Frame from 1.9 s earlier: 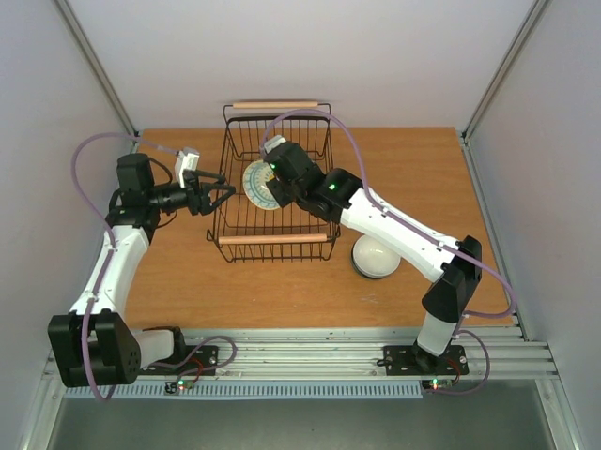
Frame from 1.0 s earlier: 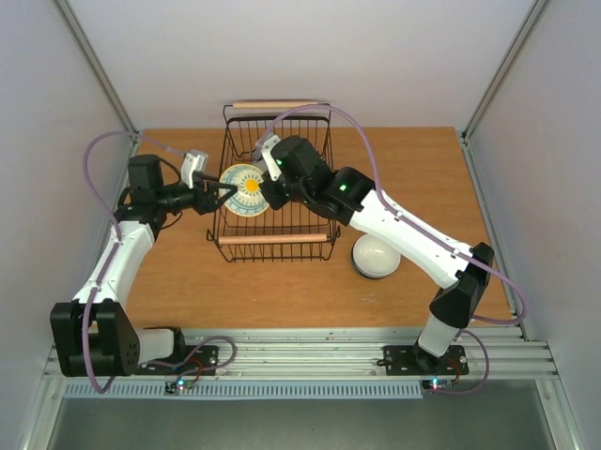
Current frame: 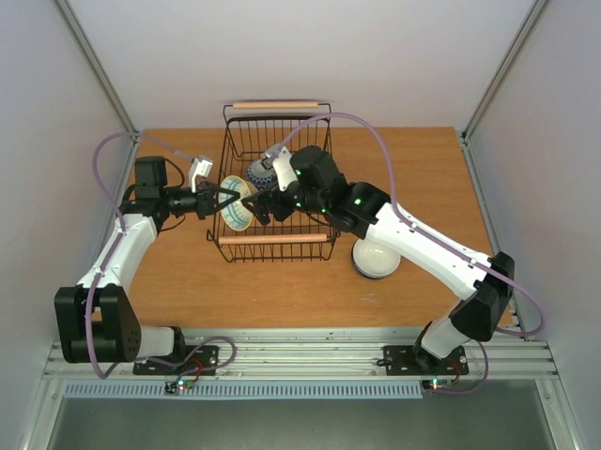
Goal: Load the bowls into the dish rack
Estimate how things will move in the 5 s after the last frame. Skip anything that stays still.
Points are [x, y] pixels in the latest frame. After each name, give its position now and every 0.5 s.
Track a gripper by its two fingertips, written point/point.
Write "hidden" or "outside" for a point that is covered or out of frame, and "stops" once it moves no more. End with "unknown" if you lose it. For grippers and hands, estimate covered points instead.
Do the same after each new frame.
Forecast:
yellow patterned bowl: [239, 202] [239, 205] [238, 204] [248, 190] [274, 168] [293, 193] [296, 199] hidden hidden [298, 199] [298, 200]
white dotted bowl: hidden [304, 173] [304, 173] [304, 173] hidden hidden [305, 172] [307, 162] stops
robot's left gripper: [238, 193]/[238, 194] [238, 195]/[239, 196] [237, 194]/[237, 194] [228, 183]/[236, 192] [213, 176]/[231, 185] stops
robot's right gripper: [236, 210]/[259, 180] [235, 221]/[251, 195] [235, 222]/[242, 208] [239, 219]/[249, 203] [256, 185]/[275, 167] [278, 205]/[292, 186] [283, 211]/[295, 192] [288, 202]/[300, 184] [287, 205]/[303, 181] [282, 211]/[299, 185] [277, 208]/[296, 182]

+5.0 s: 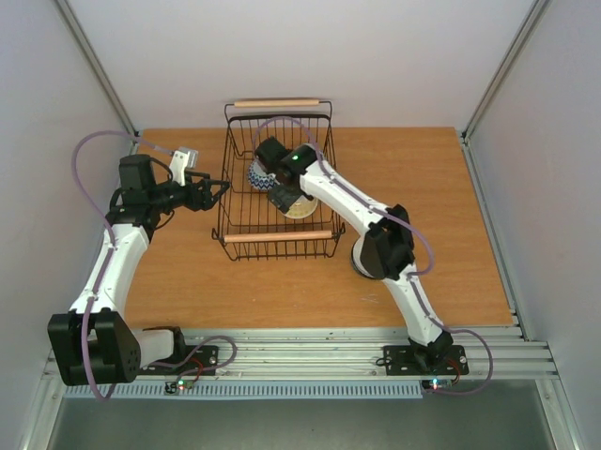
plain white bowl: [376, 255] [376, 255] [376, 255] [376, 255] [376, 252] [377, 235] [350, 191] [284, 181] [249, 184] [235, 190] [234, 191]
robot's left gripper: [209, 175]/[228, 184] [209, 175]/[228, 184] [210, 175]/[228, 184] [210, 175]/[228, 184] [210, 175]/[228, 184] [210, 175]/[228, 184] [211, 176]/[229, 185] [214, 178]/[231, 187] [214, 178]/[231, 187] [219, 181]/[222, 182] [221, 183]/[223, 185]
robot's right gripper: [277, 204]/[296, 178] [320, 184]/[348, 170] [367, 233]/[385, 230] [381, 256]/[396, 256] [386, 255]/[388, 255] [396, 232]/[397, 232] [363, 183]/[365, 183] [295, 169]/[296, 168] [258, 171]/[259, 170] [242, 176]/[243, 175] [232, 179]/[239, 173]

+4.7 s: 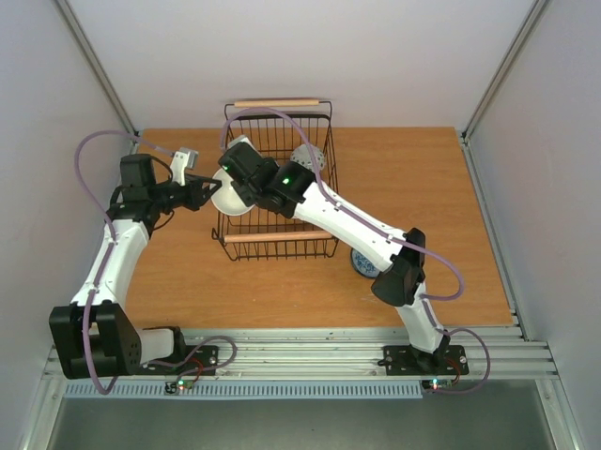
plain white bowl: [234, 190] [234, 192] [235, 194] [235, 195] [236, 195] [235, 194] [238, 191] [262, 174] [264, 178] [261, 187] hidden
robot's left gripper: [218, 181]/[221, 182] [225, 187]/[226, 187] [225, 186]/[225, 186] [224, 185]/[225, 185] [226, 184]/[226, 185] [225, 184]/[225, 184] [225, 182]/[225, 183] [208, 173]/[227, 182] [206, 172]/[227, 181] [204, 171]/[226, 181] [201, 169]/[224, 179]
robot's right gripper: [241, 176]/[242, 175] [227, 181]/[238, 170] [247, 188]/[275, 165] [237, 212]/[255, 196] [234, 214]/[250, 203] [235, 211]/[245, 203] [235, 209]/[246, 200] [250, 191]/[269, 173] [258, 209]/[269, 184] [258, 214]/[261, 189] [254, 204]/[254, 180]

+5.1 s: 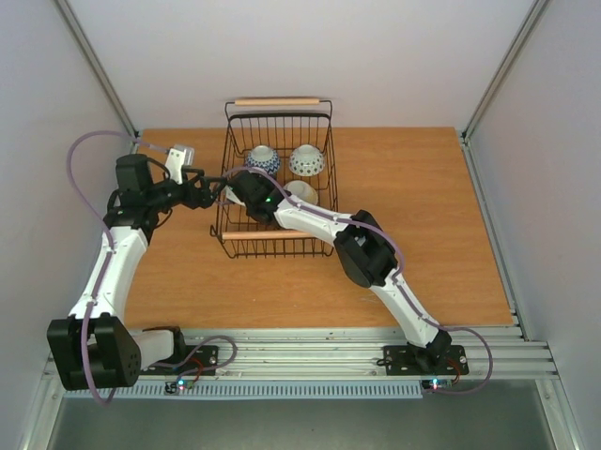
plain white bowl: hidden [257, 182] hidden [255, 195] stops
blue floral bowl: hidden hidden hidden hidden [373, 257] [373, 257] [373, 257] [373, 257] [373, 257] [372, 255] [367, 244]
robot's right gripper: [252, 201]/[252, 177] [254, 196]/[253, 172] [256, 208]/[255, 178] [256, 212]/[257, 180] [255, 209]/[259, 177] [268, 167]/[291, 140] [337, 201]/[358, 195] [372, 243]/[387, 243] [378, 248]/[390, 248] [375, 245]/[384, 245] [378, 243]/[379, 243]

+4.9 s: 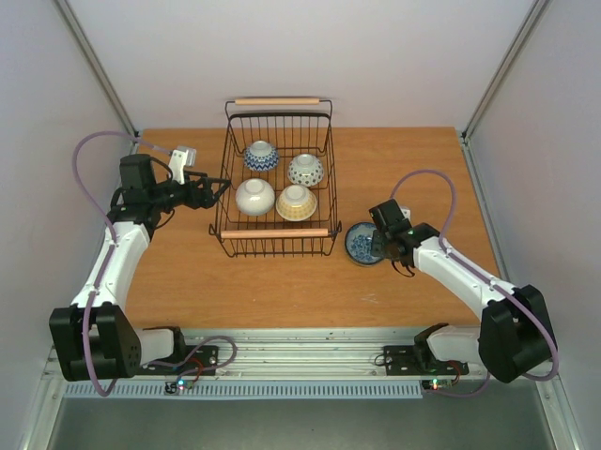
blue floral bowl: [366, 244] [370, 245] [374, 244] [377, 228] [361, 202] [322, 176] [276, 180] [246, 190] [244, 196] [249, 199] [249, 201]
robot's left gripper: [207, 174]/[228, 182] [207, 174]/[228, 182] [207, 174]/[228, 182] [208, 175]/[229, 183] [214, 176]/[234, 185] [221, 177]/[244, 190] [220, 178]/[244, 192] [220, 178]/[244, 192] [235, 187]/[235, 188] [238, 189]/[238, 190] [239, 191]/[239, 191]
robot's right gripper: [378, 244]/[379, 244] [382, 242]/[382, 242] [385, 243]/[385, 243] [388, 231]/[388, 231] [386, 188]/[386, 188] [332, 164]/[332, 164] [276, 165]/[276, 165] [245, 174]/[245, 174] [245, 180]/[245, 180] [239, 189]/[250, 177] [255, 204]/[282, 175]

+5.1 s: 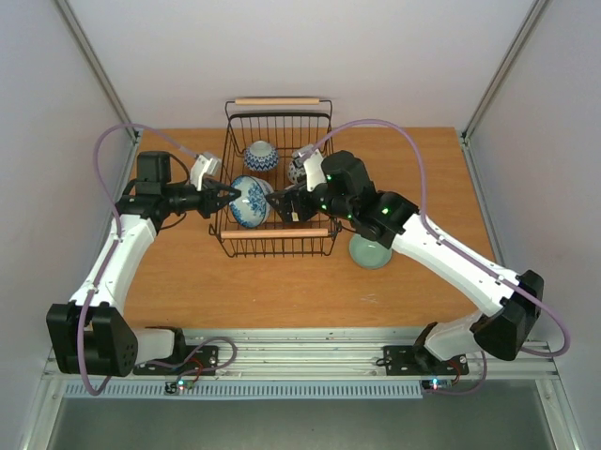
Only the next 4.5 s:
blue floral bowl: [249, 202] [248, 202] [245, 200] [245, 200] [245, 202] [260, 189] [278, 189] [284, 195] [292, 202] [298, 205]
white dotted bowl: [305, 170] [305, 170] [305, 170] [305, 170] [305, 170] hidden hidden [305, 169] [306, 163] [306, 155]
robot's left gripper: [239, 191]/[239, 191] [241, 192]/[241, 193] [235, 190]/[235, 190] [236, 191]/[237, 191] [236, 192]/[237, 193] [216, 175]/[235, 187] [210, 172]/[232, 183] stops
robot's right gripper: [259, 206]/[284, 179] [245, 219]/[262, 195] [247, 222]/[257, 206] [246, 223]/[255, 205] [246, 223]/[254, 206] [248, 203]/[263, 184] [261, 214]/[276, 197] [269, 219]/[283, 201] [278, 217]/[292, 198] [287, 219]/[300, 199]

